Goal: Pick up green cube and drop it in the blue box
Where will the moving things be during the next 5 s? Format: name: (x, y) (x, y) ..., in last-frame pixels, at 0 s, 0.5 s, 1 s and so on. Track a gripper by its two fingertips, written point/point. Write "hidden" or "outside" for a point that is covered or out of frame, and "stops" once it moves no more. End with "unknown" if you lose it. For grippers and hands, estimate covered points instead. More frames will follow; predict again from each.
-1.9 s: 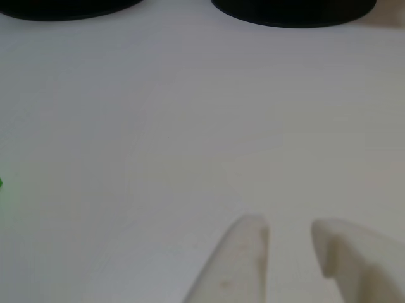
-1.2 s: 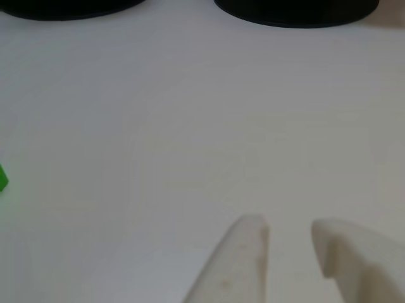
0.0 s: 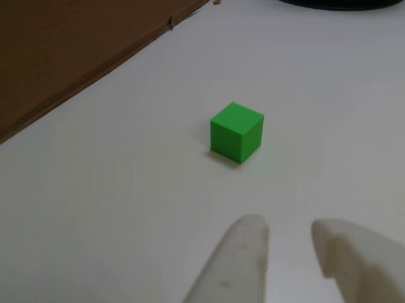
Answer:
green cube: (237, 133) (234, 90) (230, 154) (262, 163) (278, 192) (289, 225) (309, 247) (368, 232) (364, 242) (358, 238) (363, 260)
white robot gripper: (258, 217)/(318, 223) (258, 217)/(318, 223) (258, 217)/(318, 223) (258, 217)/(390, 224) (258, 217)/(404, 226) (258, 217)/(404, 228) stops

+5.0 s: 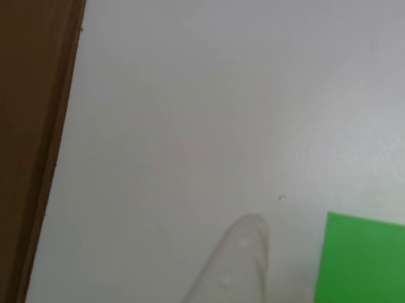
green cube: (363, 260) (337, 223) (345, 244) (345, 234) (349, 243) (350, 247) (350, 247) (342, 241) (336, 238) stops
white robot gripper: (258, 217)/(404, 230) (258, 217)/(404, 230) (258, 217)/(404, 230) (258, 217)/(404, 230) (258, 217)/(404, 230) (258, 217)/(404, 230) (258, 217)/(404, 228) (258, 217)/(401, 221) (258, 217)/(398, 218) stops

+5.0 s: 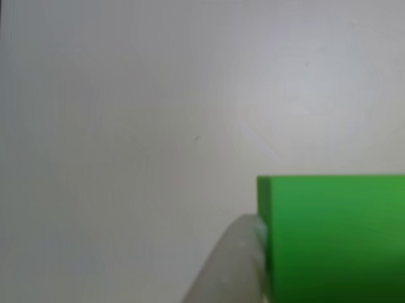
green cube: (336, 239) (336, 239) (336, 239) (336, 239) (336, 239) (336, 239) (336, 239) (336, 239) (321, 237) (297, 235) hidden

